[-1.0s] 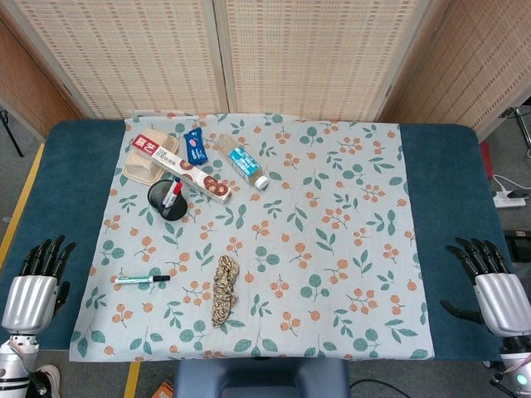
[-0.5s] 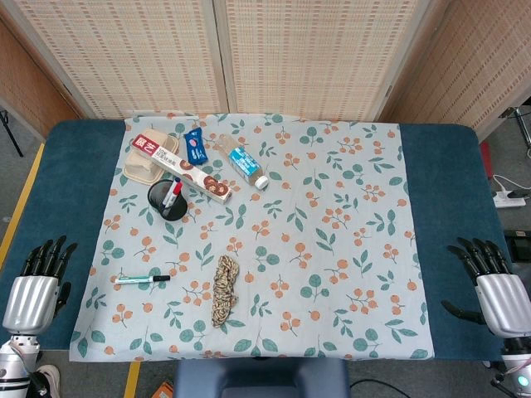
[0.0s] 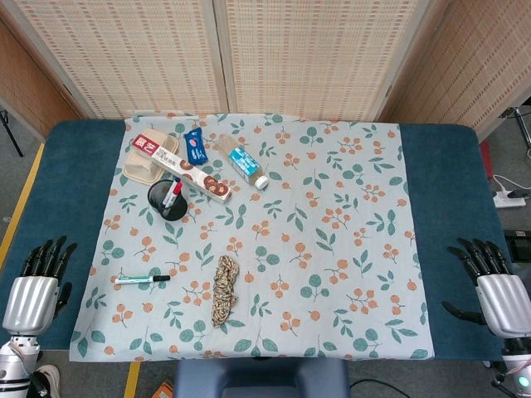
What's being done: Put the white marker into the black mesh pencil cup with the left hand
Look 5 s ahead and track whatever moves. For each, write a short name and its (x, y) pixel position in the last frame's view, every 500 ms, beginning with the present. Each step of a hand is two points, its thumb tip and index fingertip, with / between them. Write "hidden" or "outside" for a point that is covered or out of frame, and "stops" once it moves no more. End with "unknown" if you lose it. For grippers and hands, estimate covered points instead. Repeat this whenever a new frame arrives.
white marker with black cap: (143, 279) (143, 279) (143, 279) (143, 279) (143, 279) (143, 279) (143, 279) (143, 280) (145, 280) (143, 261) (144, 207)
left robot hand: (69, 284)/(76, 244) (117, 284)/(129, 256) (149, 275)/(158, 257) (151, 276)/(155, 258) (151, 279)/(153, 264) (155, 280)/(156, 268) (157, 281)/(158, 271) (159, 281)/(159, 272) (159, 280)/(160, 271) (154, 263)/(158, 253) (144, 212)/(151, 201)

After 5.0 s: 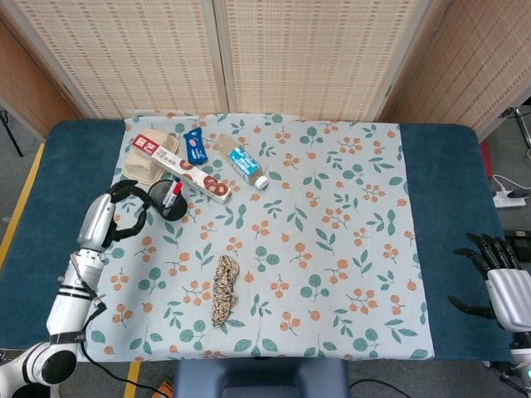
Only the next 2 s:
white marker with black cap: (144, 207) (160, 181) (165, 188) (164, 198) (163, 203)
left robot hand: (144, 212)/(151, 201) (158, 176)/(163, 166) (161, 185)/(167, 173) (161, 188)/(166, 156) (129, 214)/(137, 179)

